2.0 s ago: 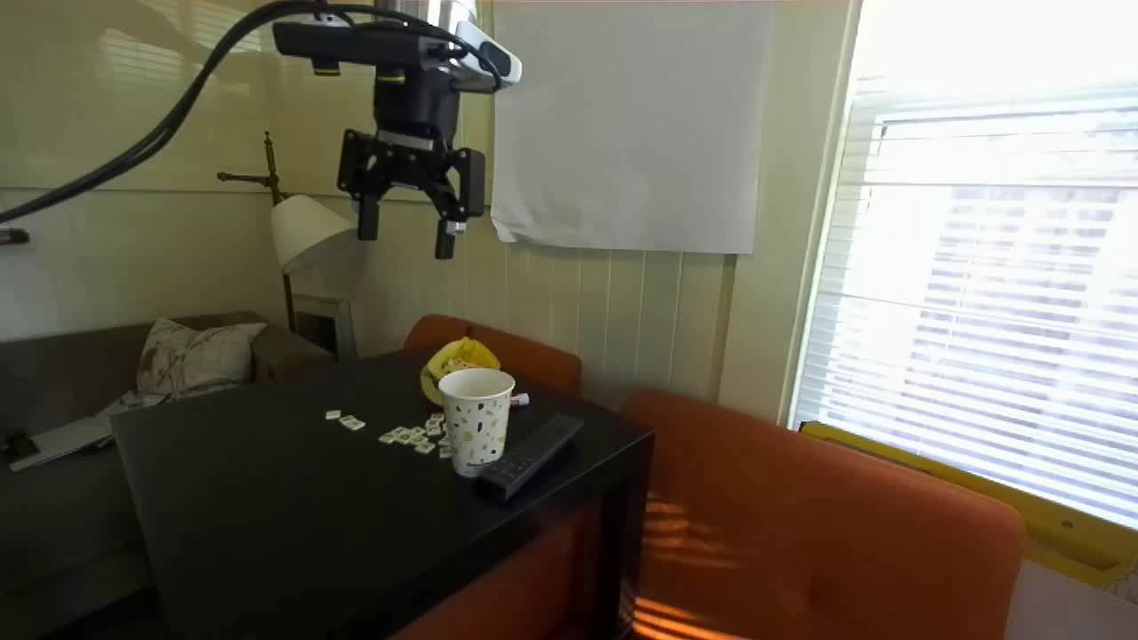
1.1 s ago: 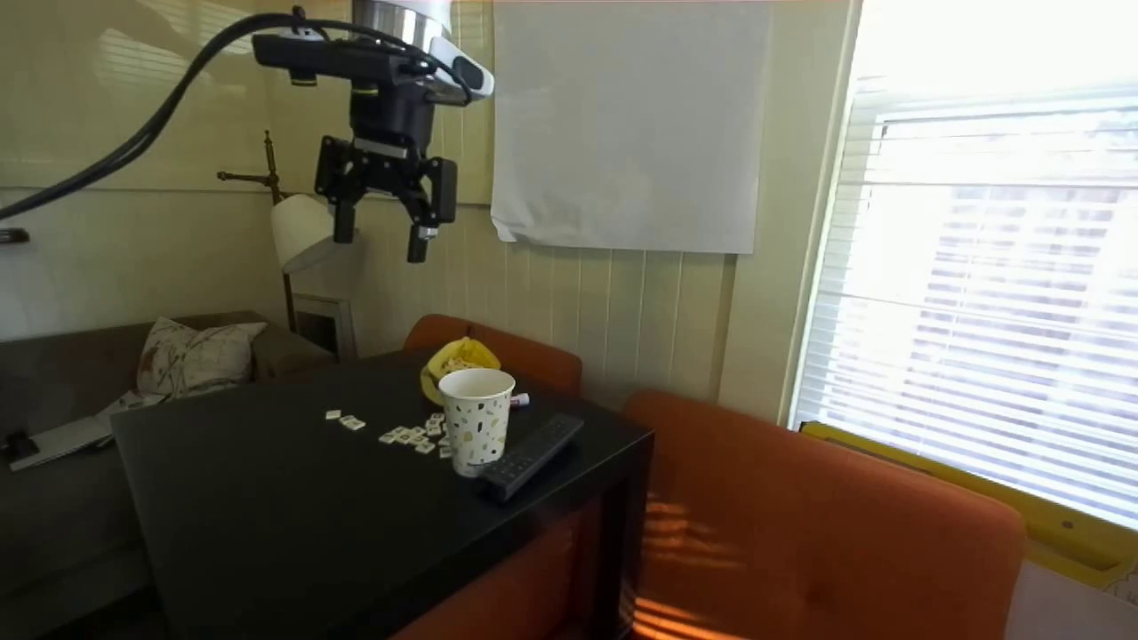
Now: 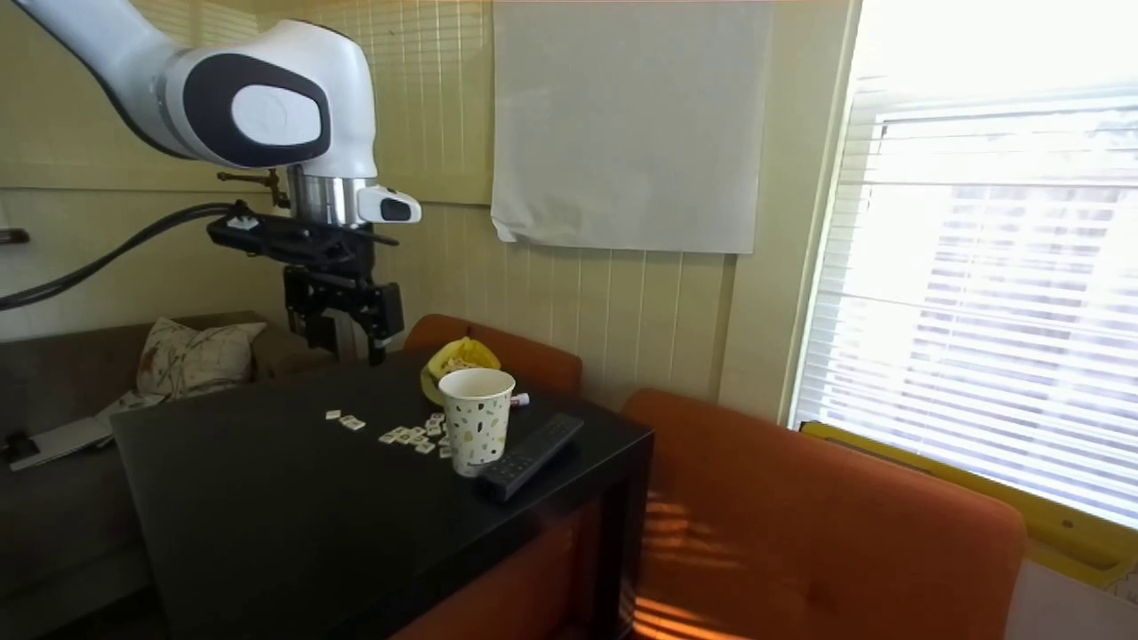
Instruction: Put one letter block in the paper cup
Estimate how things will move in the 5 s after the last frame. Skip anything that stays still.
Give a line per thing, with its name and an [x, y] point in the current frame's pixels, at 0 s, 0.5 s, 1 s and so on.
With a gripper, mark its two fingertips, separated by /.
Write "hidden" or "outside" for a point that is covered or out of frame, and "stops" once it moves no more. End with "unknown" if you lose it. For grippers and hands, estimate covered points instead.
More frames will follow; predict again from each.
small white letter tile: [388, 437] [388, 437] [388, 437] [388, 437] [388, 437] [386, 437] [384, 437] [383, 429] [378, 405] [374, 380] hidden
gripper: [377, 363]/[321, 347] [376, 373]/[321, 358] [386, 408]/[335, 395] [402, 431]/[353, 419] [407, 443]/[363, 432] [402, 445]/[369, 437] [396, 445]/[367, 437] [395, 443]/[372, 436] [381, 438]/[370, 434] [378, 385]/[368, 380] [427, 348]/[420, 344]

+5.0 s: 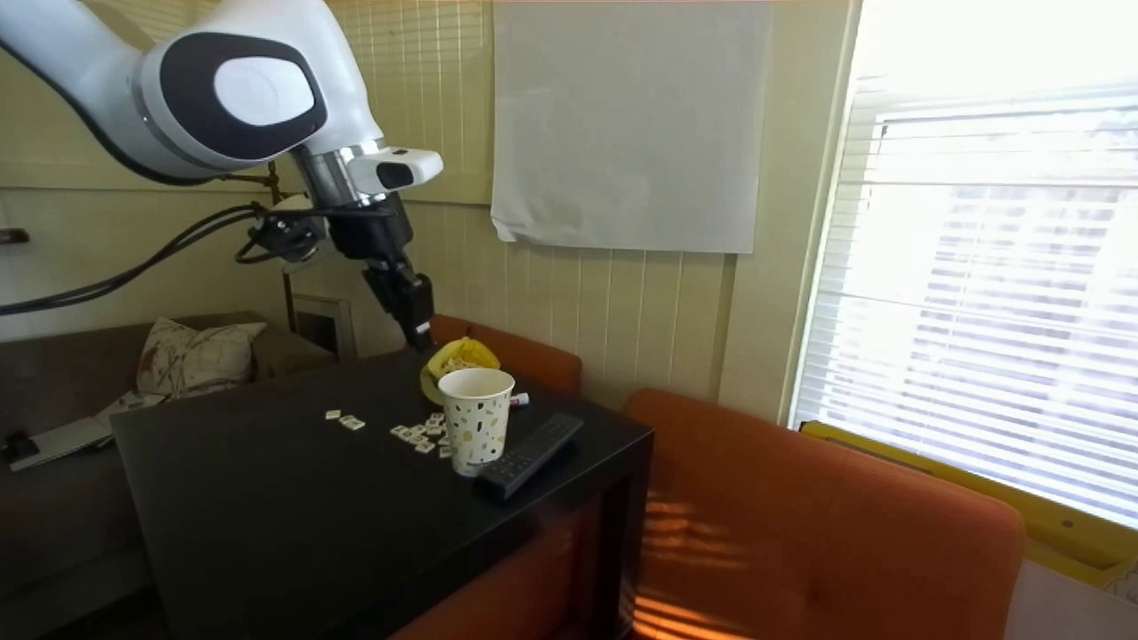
gripper: [427, 348]/[420, 344] [456, 358]/[450, 355] [476, 356]/[461, 350] [478, 357]/[453, 344] [476, 369]/[450, 352] [474, 379]/[448, 360] [477, 375]/[450, 357] [473, 376]/[445, 355] [469, 399]/[442, 377] [472, 392]/[446, 372] [452, 348]/[424, 328]

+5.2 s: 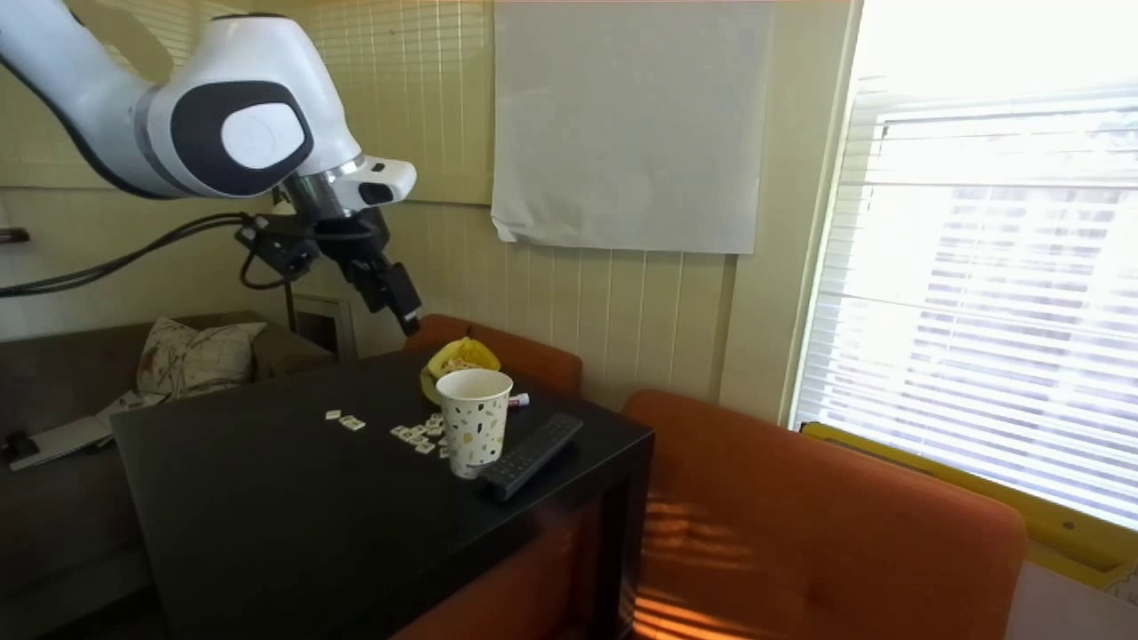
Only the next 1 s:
gripper: [413, 331]/[380, 311] [306, 321]/[261, 303] [271, 312]/[228, 299]

